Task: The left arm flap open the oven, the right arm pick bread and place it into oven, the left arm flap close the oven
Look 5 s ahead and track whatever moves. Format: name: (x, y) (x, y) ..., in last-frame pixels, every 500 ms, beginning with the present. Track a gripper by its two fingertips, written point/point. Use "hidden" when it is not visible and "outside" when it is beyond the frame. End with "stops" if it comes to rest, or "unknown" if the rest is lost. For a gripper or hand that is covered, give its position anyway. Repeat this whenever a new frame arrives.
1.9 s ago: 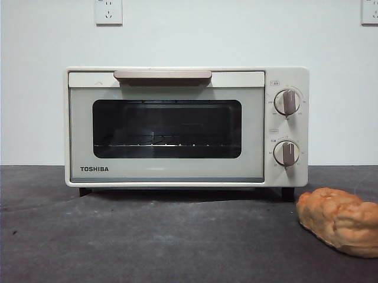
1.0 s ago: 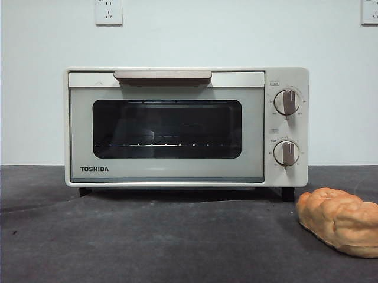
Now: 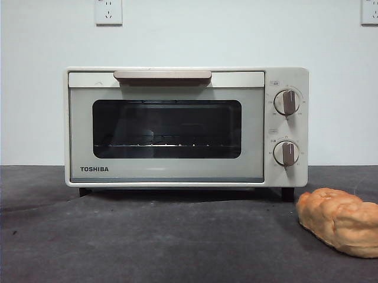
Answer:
golden bread loaf: (344, 223) (344, 223) (344, 223) (345, 200) (351, 97) (353, 48) (353, 43) (353, 43) (352, 43) (340, 49) (265, 77)
oven door with glass window: (167, 126) (167, 126) (167, 126) (167, 126) (167, 126) (167, 126) (166, 126) (162, 137) (158, 171) (157, 202) (157, 202)
left gripper: outside outside outside outside (112, 34)/(116, 28) (131, 56)/(135, 53) (156, 72)/(161, 69) (170, 87)/(176, 83) (170, 91)/(176, 87) (109, 69)/(115, 65) outside
right gripper: outside (323, 143)/(372, 161) (304, 211)/(351, 211) (317, 198)/(344, 194) (322, 95)/(351, 93) (324, 47)/(354, 45) (325, 42)/(354, 41) (325, 42)/(354, 41) (324, 42)/(353, 41) (309, 46)/(342, 47) (236, 70)/(272, 75)

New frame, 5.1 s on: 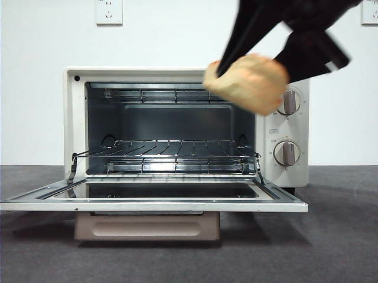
golden bread loaf: (246, 84) (195, 124) (198, 135) (194, 137) stops
left gripper: outside outside outside outside outside outside outside (12, 131)/(18, 126) (17, 164)/(23, 159) (28, 202)/(33, 197) (36, 219)/(42, 213)
right gripper: (218, 76)/(255, 82) (177, 117)/(209, 123) (182, 128)/(215, 137) (173, 122)/(221, 135) (177, 71)/(230, 90) (237, 13)/(281, 38) (265, 0)/(304, 37) (267, 0)/(306, 35) (267, 0)/(306, 31) stops

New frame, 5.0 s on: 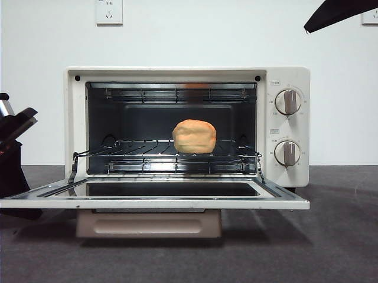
golden bread loaf: (194, 137) (198, 130) (197, 123) (196, 131) stops
oven door with glass window: (158, 200) (161, 170) (166, 134) (168, 126) stops
left gripper: (36, 219)/(42, 213) (52, 197)/(58, 191) (66, 166)/(69, 160) (73, 121)/(76, 116) (65, 74)/(69, 69) (35, 13)/(40, 7) (19, 9)/(25, 3) (17, 7)/(23, 1) (17, 6)/(22, 1) outside outside
right gripper: (267, 0)/(306, 31) (267, 0)/(306, 31) (267, 0)/(306, 31) (267, 0)/(305, 30) (265, 0)/(304, 27) (266, 0)/(305, 27) (262, 0)/(300, 22) (252, 0)/(290, 11) (247, 0)/(285, 5) stops

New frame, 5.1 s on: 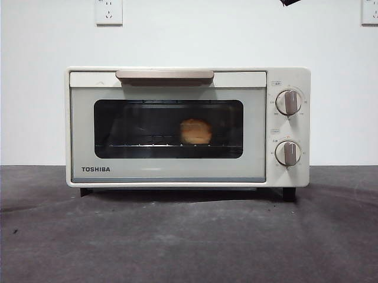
right gripper: (247, 0)/(285, 4) (247, 0)/(285, 4) (247, 0)/(285, 4) (247, 0)/(285, 4) (247, 0)/(285, 4) (247, 0)/(285, 4) (260, 0)/(298, 0) outside outside outside outside

